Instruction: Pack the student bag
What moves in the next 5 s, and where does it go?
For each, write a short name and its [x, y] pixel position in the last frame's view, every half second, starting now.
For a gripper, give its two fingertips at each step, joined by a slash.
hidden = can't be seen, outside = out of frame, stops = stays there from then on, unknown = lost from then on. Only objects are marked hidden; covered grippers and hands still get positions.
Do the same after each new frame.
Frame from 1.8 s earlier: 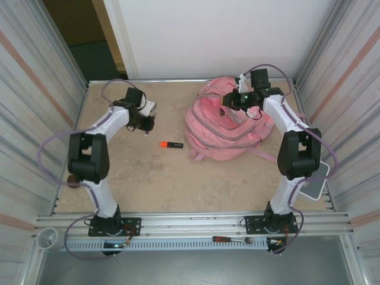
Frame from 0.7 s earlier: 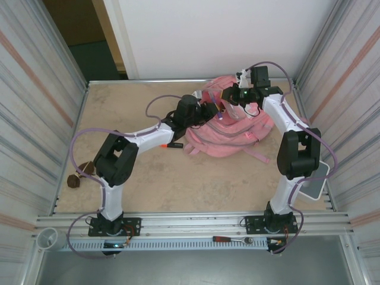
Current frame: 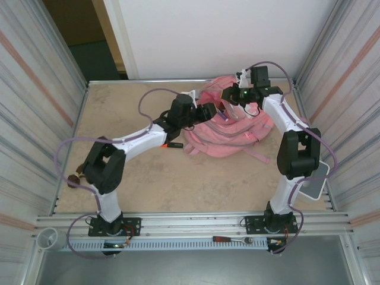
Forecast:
orange and black highlighter: [172, 144] [172, 144] [176, 144] [175, 142] [187, 131] [199, 120] [212, 109] hidden hidden hidden hidden
robot's left gripper: [209, 111]/[216, 109] [166, 127]/[180, 134] [163, 138]/[174, 151] [167, 140]/[174, 146] [165, 140]/[169, 143] [201, 116]/[205, 117] [209, 114]/[213, 113] [212, 109]/[220, 107] [191, 115]/[201, 114] [180, 104]/[191, 103] [194, 111]/[200, 110]
robot's right gripper: [221, 96]/[221, 96] [221, 96]/[222, 97] [221, 96]/[222, 97] [221, 97]/[222, 97] [221, 97]/[222, 98] [222, 97]/[222, 97] [221, 97]/[222, 97] [221, 96]/[222, 97] [212, 104]/[216, 105] [233, 112]/[241, 116] [235, 115]/[242, 121]

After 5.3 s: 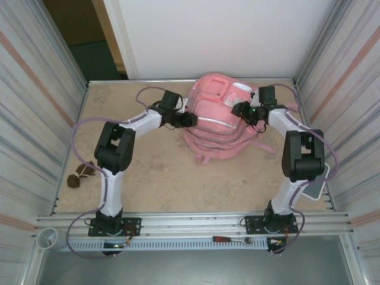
pink backpack: [223, 116] [198, 121] [198, 126] [198, 126] [197, 126] [196, 126] [196, 126] [196, 126] [194, 126] [192, 127] [191, 127]
robot's left gripper: [193, 124]/[198, 123] [208, 152]/[215, 153] [207, 135]/[215, 147] [200, 132]/[201, 146] [200, 138]/[200, 143] [200, 140]/[200, 141] [201, 140]/[201, 141] [201, 140]/[201, 141] [197, 139]/[197, 140] [195, 132]/[196, 143] [204, 138]/[204, 144]
robot's right gripper: [232, 112]/[238, 117] [210, 98]/[217, 100] [224, 97]/[232, 101] [234, 120]/[243, 124] [231, 132]/[239, 135] [216, 142]/[223, 143] [209, 148]/[214, 147] [210, 148]/[212, 148] [221, 143]/[221, 143] [219, 141]/[219, 141] [211, 142]/[211, 142]

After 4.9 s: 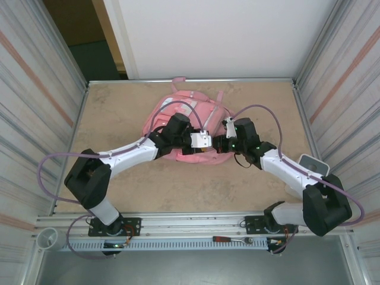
pink backpack: [191, 127] [190, 128] [189, 128] [188, 129] [187, 130] [190, 131] [191, 132] [190, 132] [185, 134] stops
robot's left gripper: [204, 137]/[205, 147] [202, 139]/[202, 141] [187, 137]/[188, 141] [191, 134]/[195, 149] [198, 135]/[200, 141] [191, 138]/[192, 139] [185, 138]/[186, 140] [192, 131]/[197, 144] [198, 136]/[199, 139] [192, 140]/[192, 142] [192, 134]/[193, 143]
robot's right gripper: [212, 141]/[212, 141] [214, 139]/[214, 139] [213, 133]/[213, 133] [208, 133]/[208, 133] [209, 136]/[209, 136] [222, 132]/[222, 132] [219, 131]/[219, 131] [218, 129]/[218, 129] [211, 135]/[211, 135] [212, 136]/[212, 136] [231, 127]/[239, 128]

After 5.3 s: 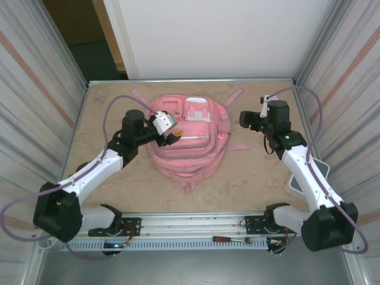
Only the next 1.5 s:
robot's left gripper: [174, 118]/[182, 132] [115, 128]/[136, 130] [114, 133]/[135, 134] [116, 132]/[136, 133]
robot's right gripper: [245, 115]/[263, 116] [259, 133]/[280, 137] [257, 132]/[277, 135] [258, 132]/[278, 135]

